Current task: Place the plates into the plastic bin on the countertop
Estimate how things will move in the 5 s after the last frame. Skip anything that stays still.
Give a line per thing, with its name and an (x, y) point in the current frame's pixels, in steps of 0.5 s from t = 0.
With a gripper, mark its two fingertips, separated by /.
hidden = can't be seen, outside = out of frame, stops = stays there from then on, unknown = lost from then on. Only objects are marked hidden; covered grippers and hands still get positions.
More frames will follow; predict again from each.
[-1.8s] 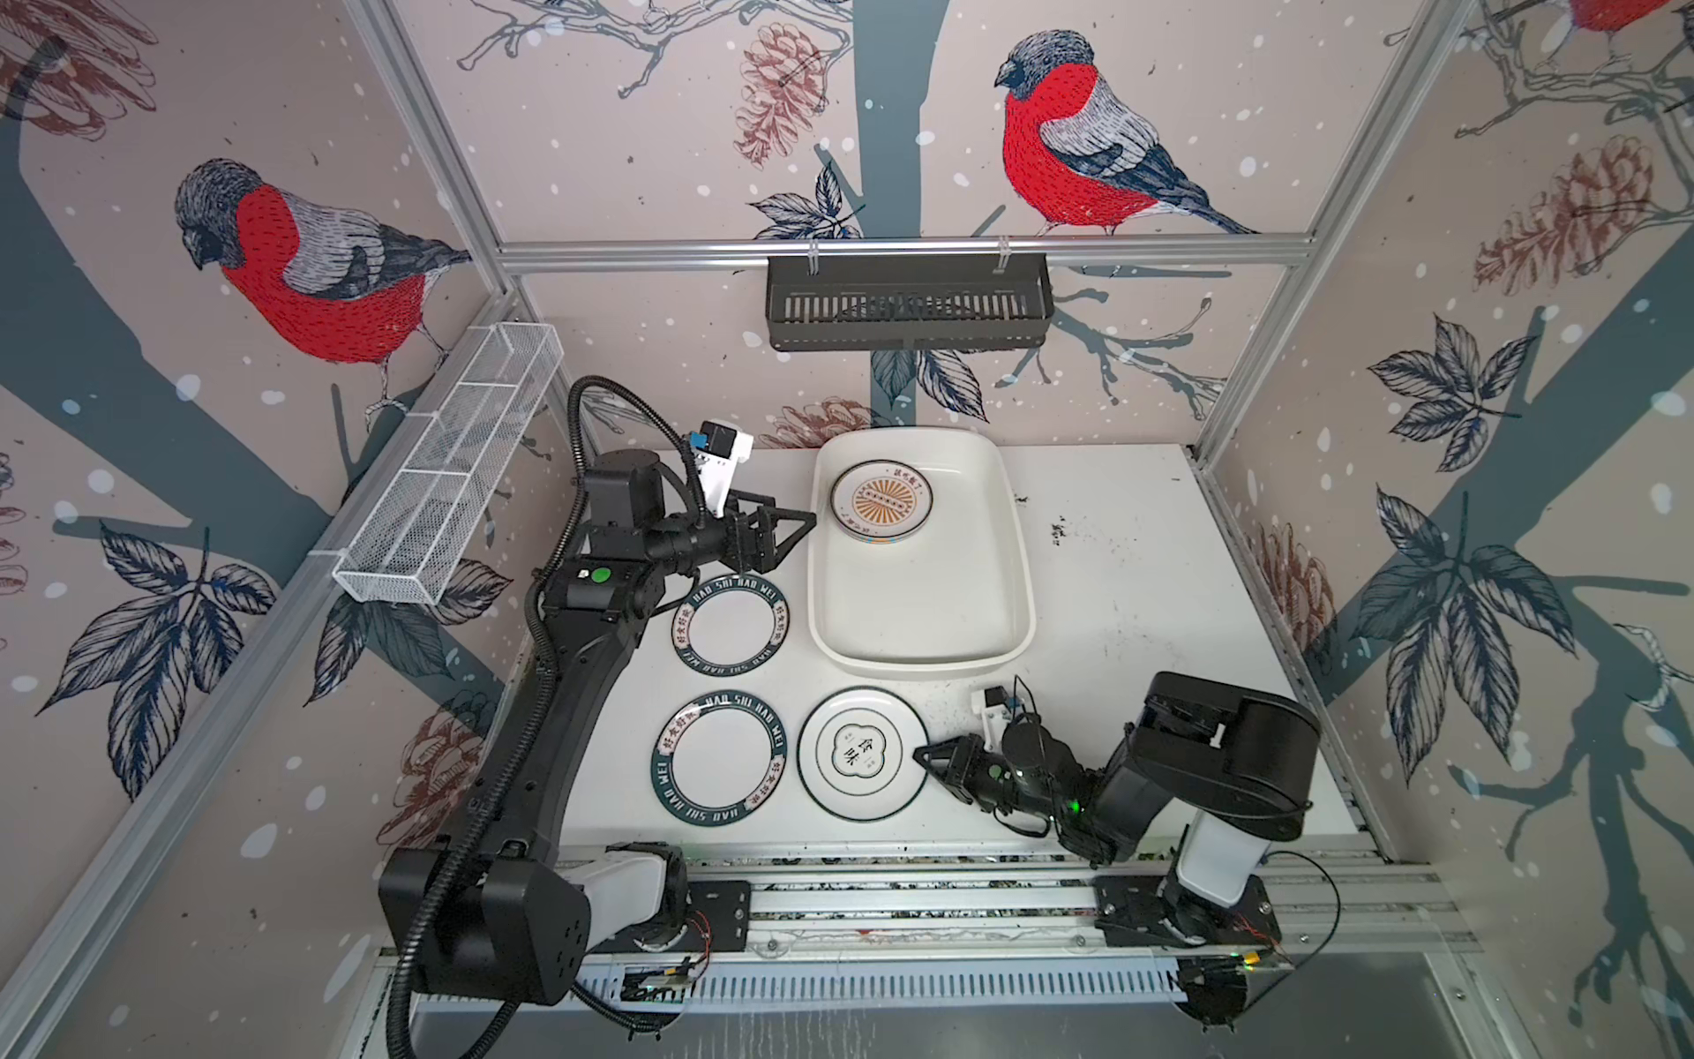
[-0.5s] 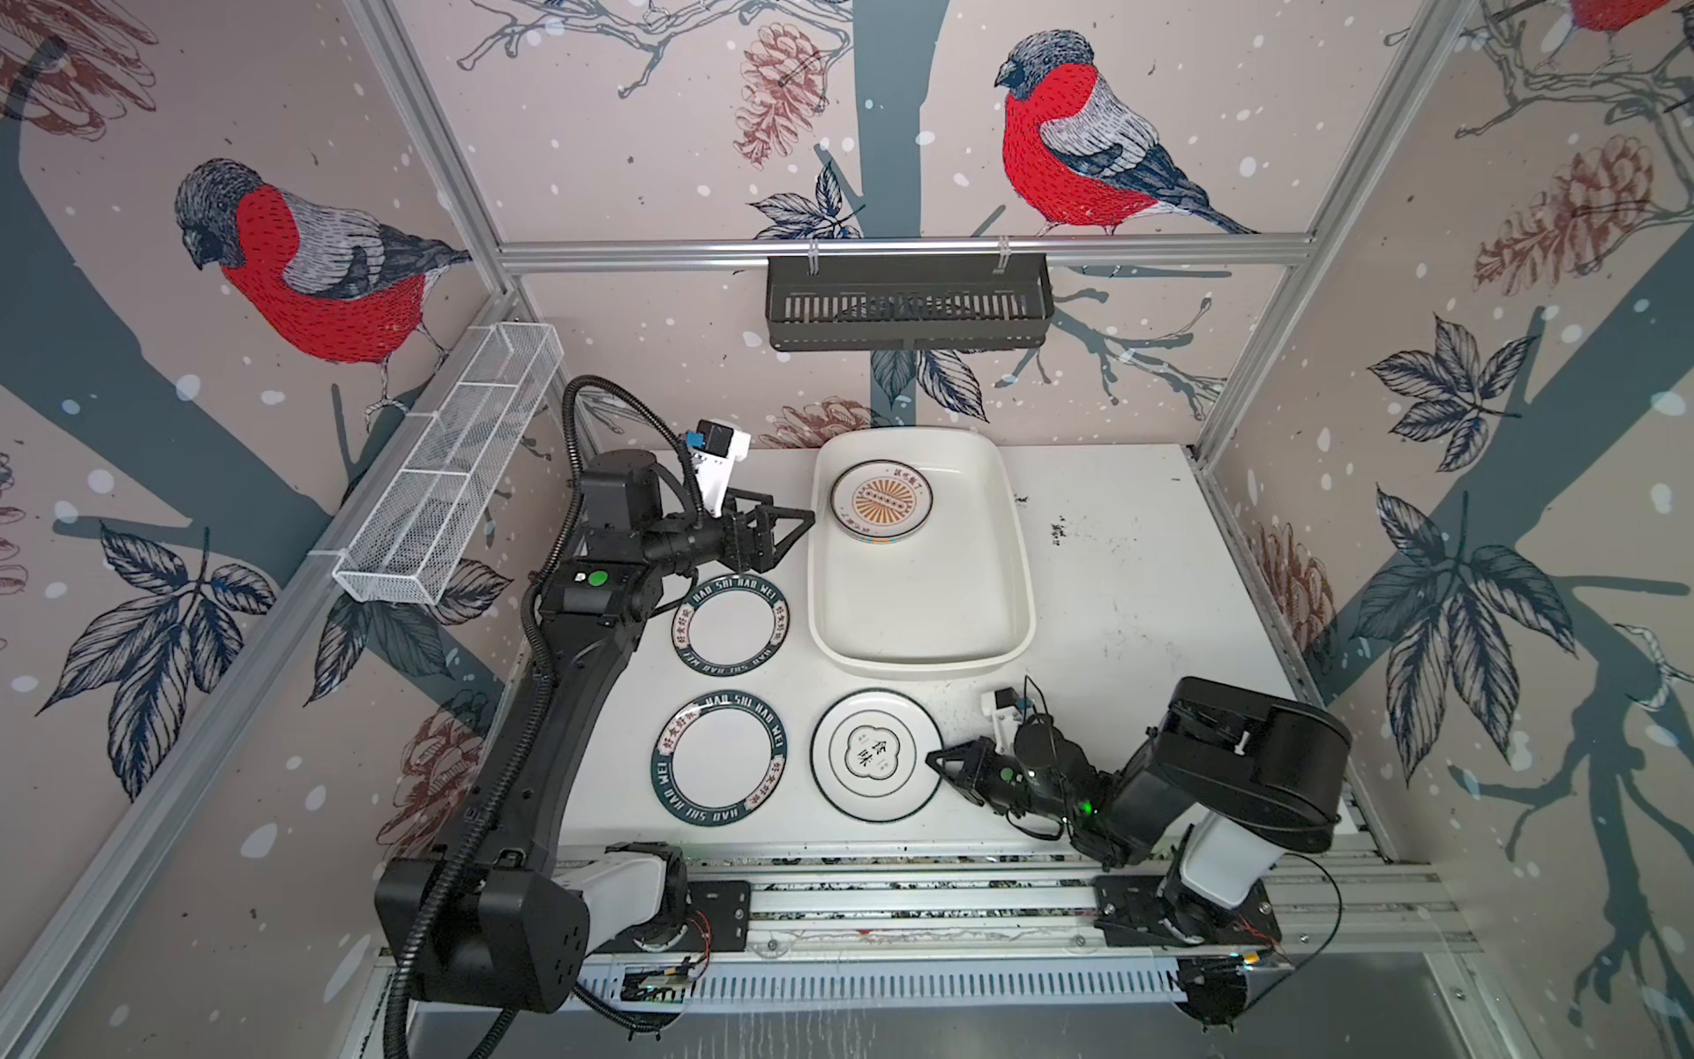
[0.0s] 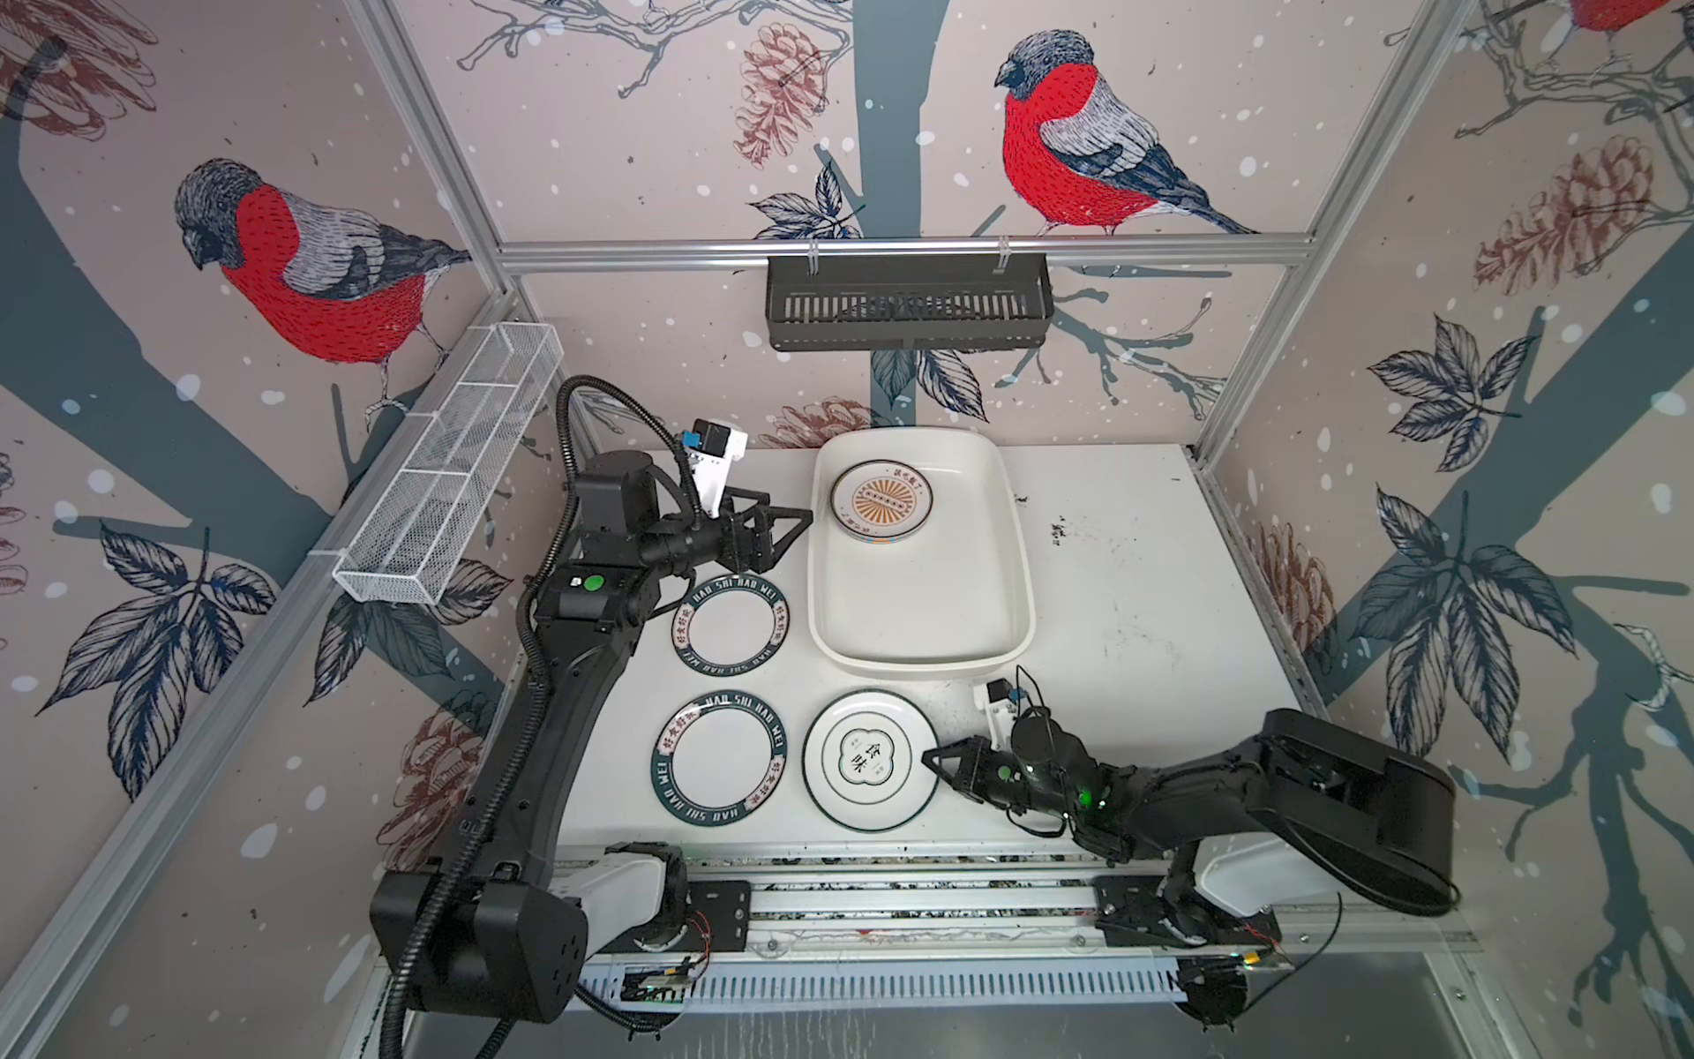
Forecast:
white plate with thin black rim: (871, 760) (871, 757) (873, 685) (885, 595) (889, 576) (889, 591) stops
robot's left gripper: (770, 498)/(810, 515) (759, 494)/(802, 513) (739, 487)/(786, 507) (733, 470)/(780, 489) (738, 479)/(783, 496) (744, 479)/(787, 495) (745, 477)/(788, 492) (745, 477)/(788, 491) (746, 474)/(789, 488) (745, 476)/(788, 491) (721, 487)/(769, 495)
robot's right gripper: (921, 756)/(922, 757) (925, 745)/(926, 745) (926, 680)/(927, 680) (946, 579)/(947, 580) (938, 561)/(939, 562) (936, 574)/(938, 575) (933, 578)/(936, 579) (936, 589)/(941, 591) (938, 594)/(946, 597) (939, 589)/(953, 593) (943, 564)/(959, 568)

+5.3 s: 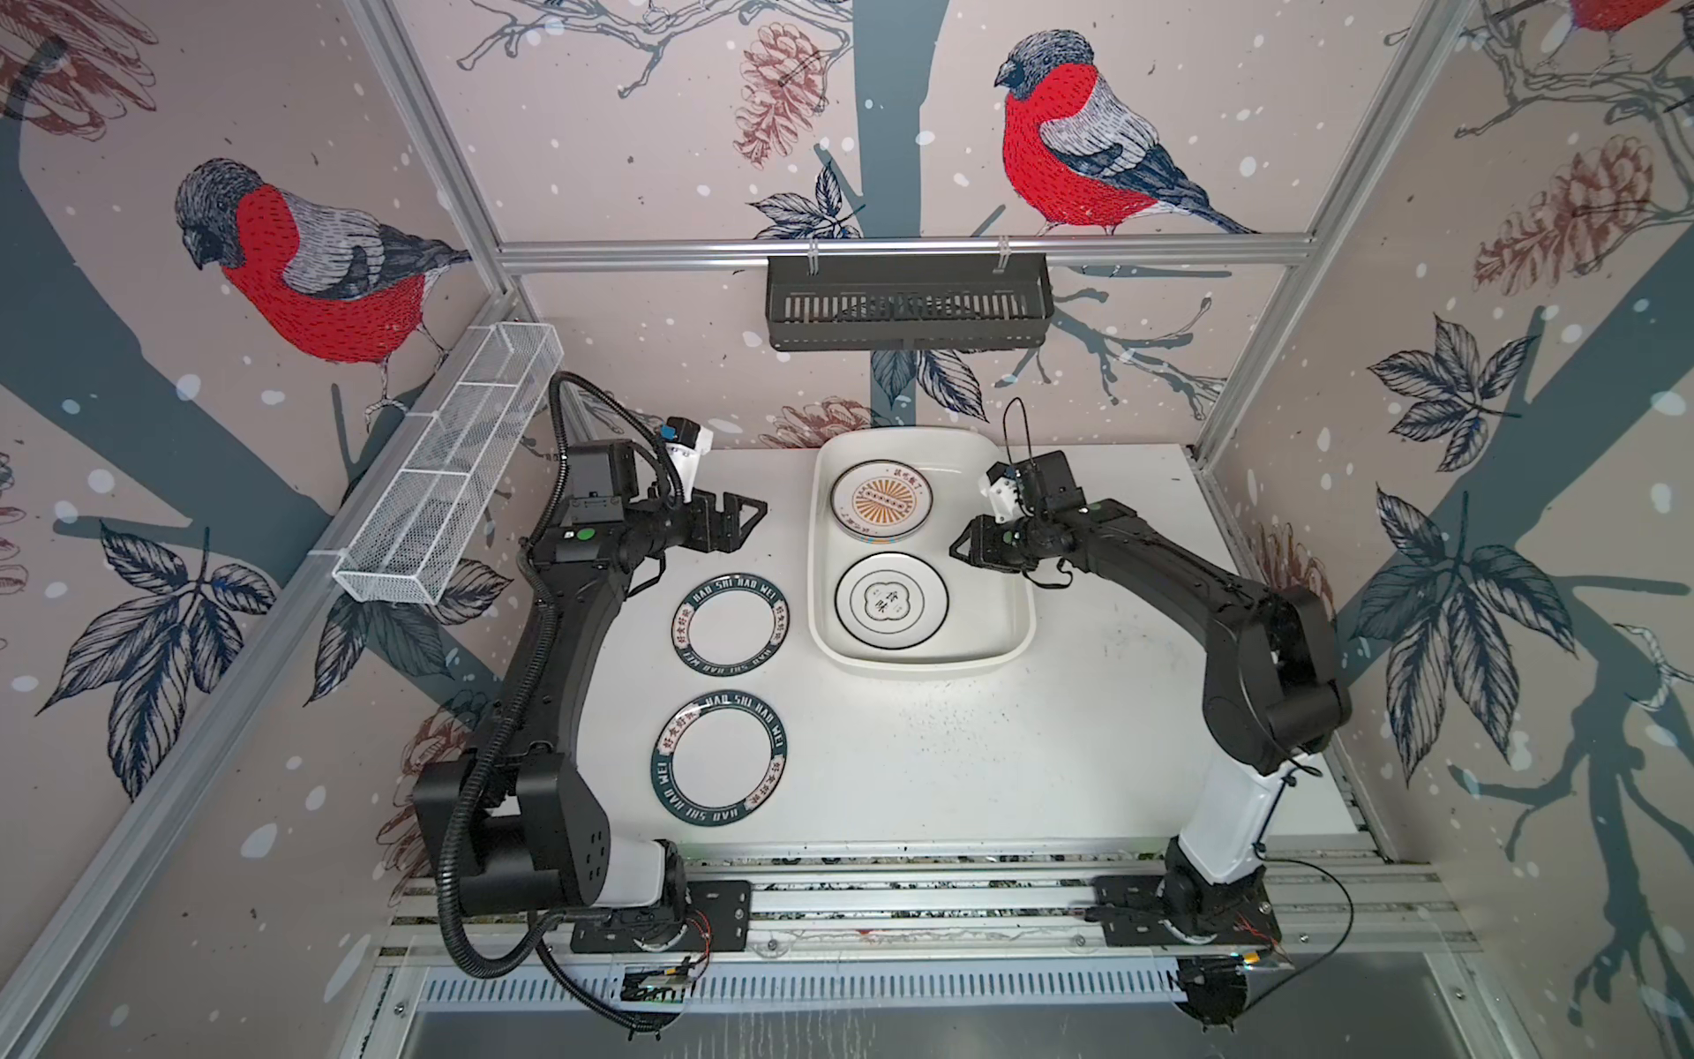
robot's left gripper: (716, 498)/(764, 507) (711, 543)/(762, 555) (677, 598)/(727, 599) (658, 621)/(703, 617) (657, 633)/(696, 629) (667, 634)/(695, 629) (682, 628)/(701, 624) (688, 628)/(700, 625) (691, 627)/(700, 624) (696, 628)/(698, 627) (687, 613)/(689, 612)
robot's right gripper: (953, 549)/(969, 553) (973, 573)/(989, 578) (977, 581)/(993, 586) stops

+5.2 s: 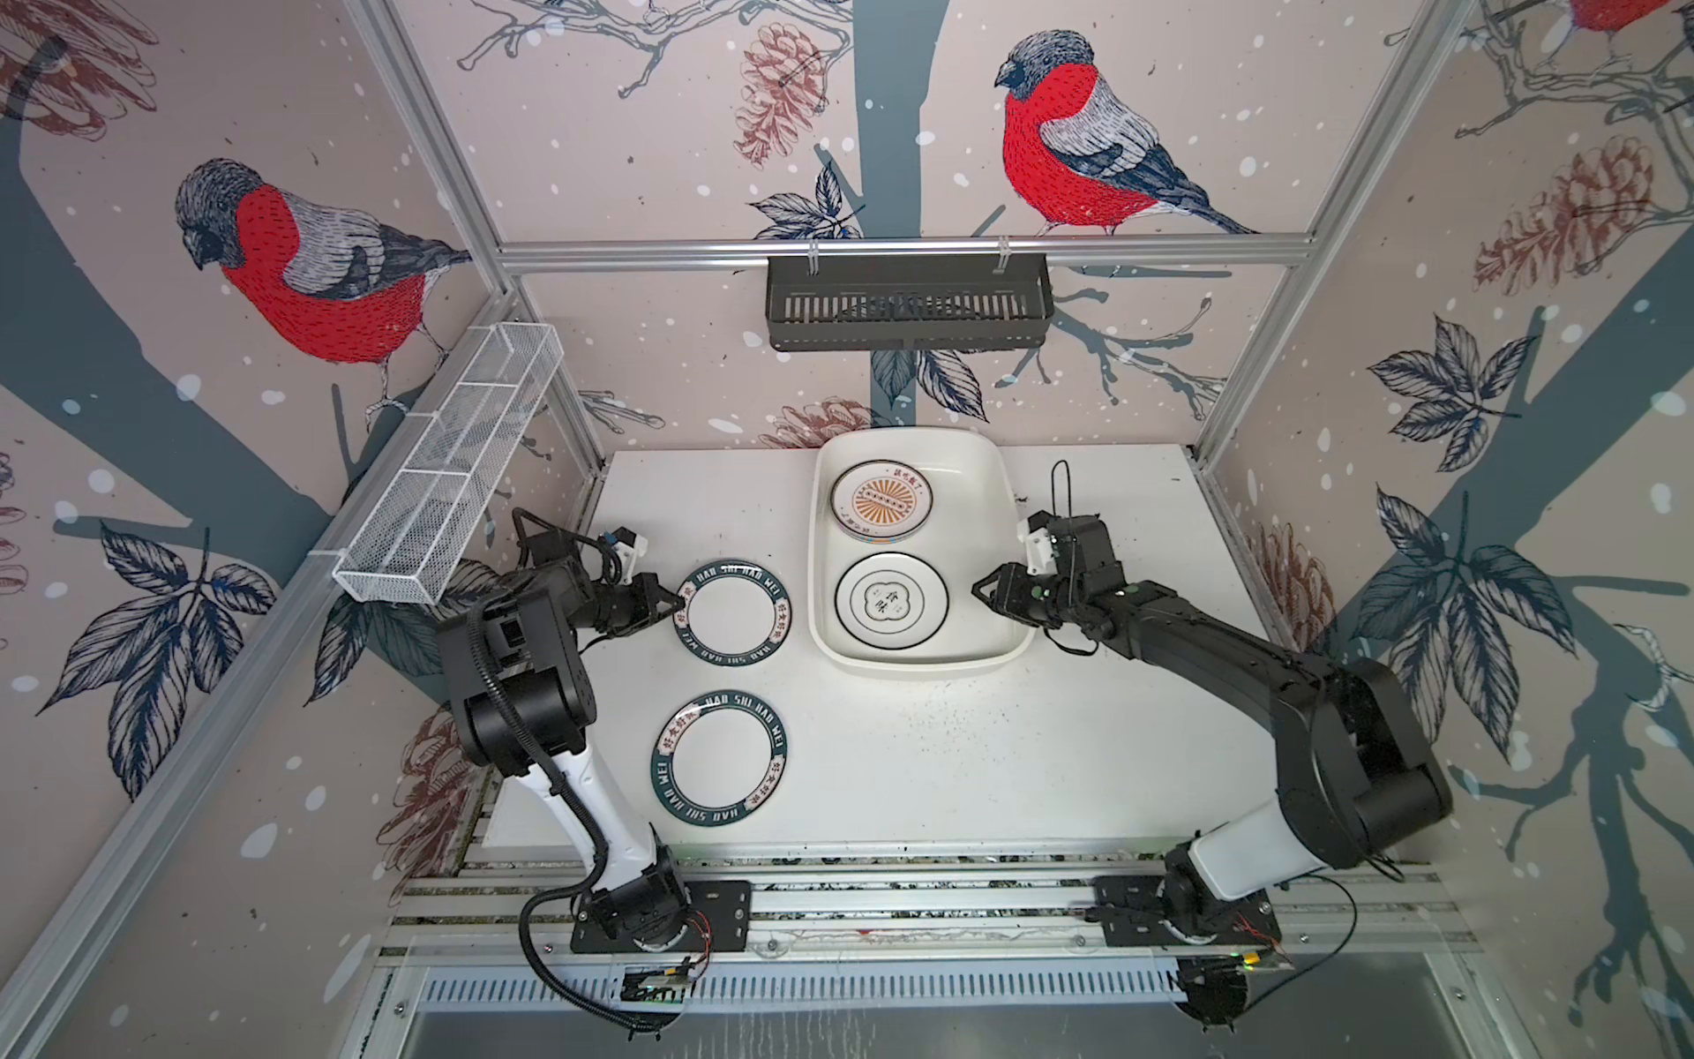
green-rimmed lettered plate: (731, 612) (731, 593) (731, 573) (732, 564) (739, 558) (752, 555) (791, 556) (823, 564) (850, 571) (856, 576) (860, 580)
robot's left gripper: (681, 604)/(684, 603) (677, 584)/(679, 583) (677, 567)/(679, 565) (680, 560)/(681, 559) (682, 556)/(684, 555) (698, 553)/(700, 551) (737, 543)/(739, 542) (772, 540)/(774, 540) (800, 545)/(802, 545) stops
robot's right gripper: (974, 587)/(988, 593) (975, 587)/(989, 593) (975, 584)/(989, 591) (974, 583)/(988, 590) (974, 584)/(988, 590) (973, 583)/(988, 589) (950, 578)/(967, 583) (904, 588)/(919, 589) (901, 584)/(916, 584) stops

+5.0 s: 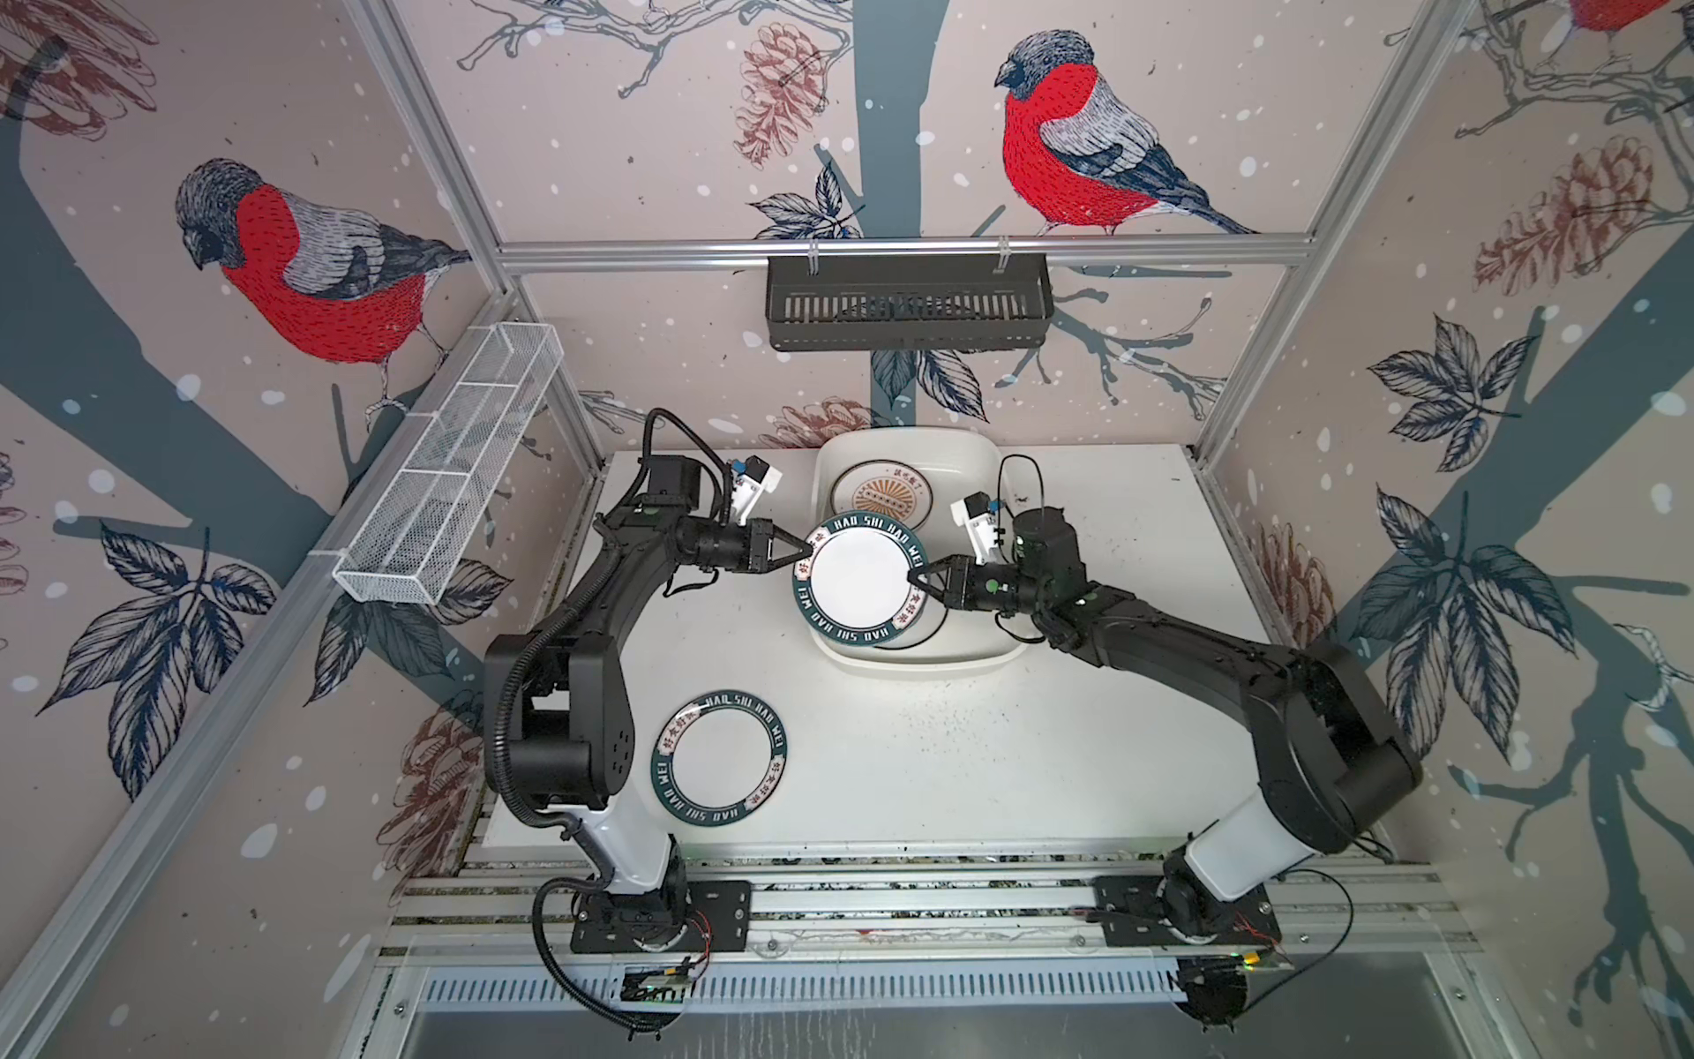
green-rimmed lettered plate: (860, 580) (866, 576) (890, 562) (904, 565) (900, 586) (900, 594) stops
robot's left gripper: (810, 550)/(812, 550) (809, 550)/(815, 550) (792, 529)/(804, 530) (759, 517)/(774, 519) (759, 522)/(774, 525) (760, 523)/(775, 526) (759, 522)/(774, 525) (759, 522)/(774, 524) (760, 525)/(774, 527) (752, 525)/(773, 530) (730, 598)/(752, 614)
robot's right gripper: (911, 577)/(913, 577) (915, 574)/(916, 574) (947, 553)/(948, 553) (955, 562)/(956, 562) (945, 576)/(946, 576) (943, 583)/(945, 583) (941, 585)/(946, 587) (944, 591)/(951, 593) (946, 591)/(957, 595) (946, 588)/(957, 591) (964, 559)/(974, 561)

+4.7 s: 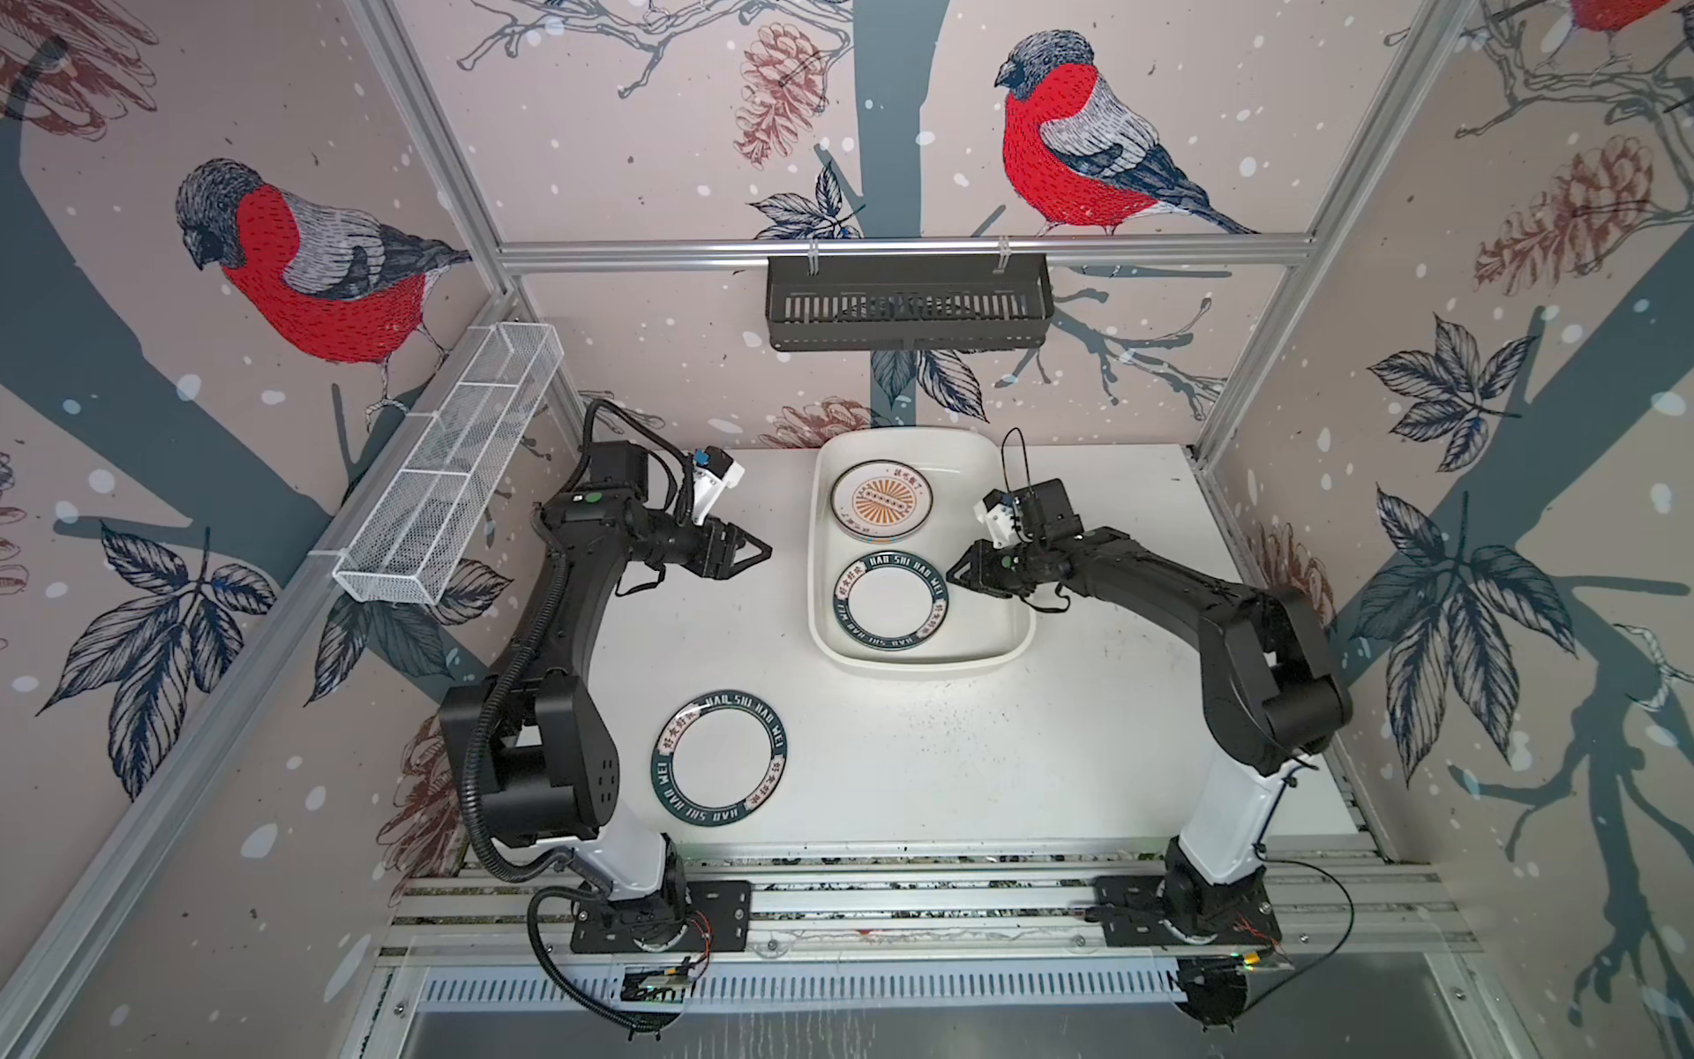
robot's left gripper: (746, 541)/(769, 552) (719, 616)/(742, 634) (689, 633)/(713, 648) (678, 651)/(701, 663) (677, 675)/(696, 683) (677, 690)/(694, 699) (682, 697)/(696, 704) (693, 705)/(704, 712) (696, 706)/(705, 713) (694, 704)/(700, 709) (695, 693)/(698, 696)
robot's right gripper: (949, 574)/(960, 578) (974, 568)/(986, 569) (995, 592)/(1007, 592) (996, 586)/(1008, 587) stops

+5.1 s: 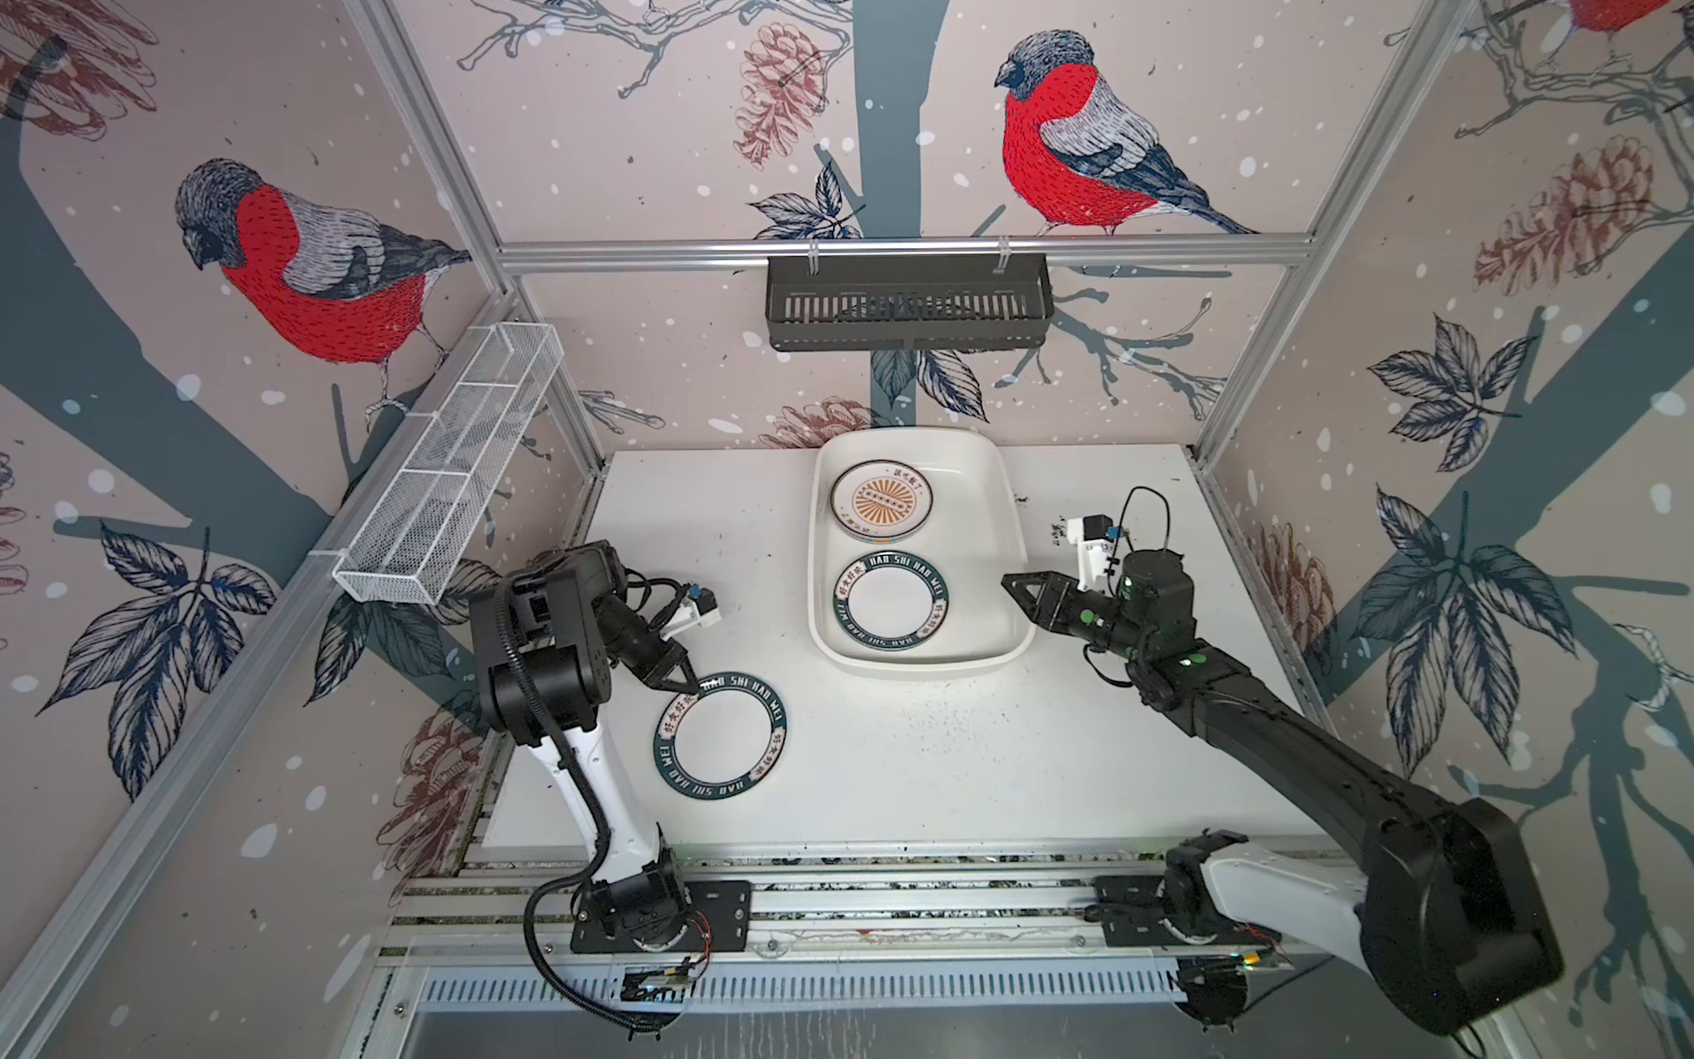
green-rimmed lettered plate: (720, 736) (723, 728) (723, 728) (723, 729) (727, 709) (718, 664) (707, 617) (709, 566) (736, 528) (790, 509) (847, 514)
robot's left gripper: (694, 690)/(697, 692) (694, 681)/(698, 685) (695, 685)/(702, 691) (697, 689)/(700, 692) (699, 667)/(701, 668) (689, 622)/(691, 623) (674, 575)/(676, 576) (667, 534)/(669, 535) (681, 487)/(683, 488) (744, 473)/(745, 474) (810, 480)/(812, 481)
robot's right gripper: (1005, 580)/(1016, 583) (1008, 579)/(1019, 582) (1010, 582)/(1020, 585) (1010, 582)/(1021, 586) (1011, 581)/(1021, 584) (1012, 575)/(1022, 578) (1014, 574)/(1024, 577) (1012, 568)/(1022, 571) (1010, 559)/(1020, 563) (982, 548)/(992, 550) (940, 555)/(950, 557)

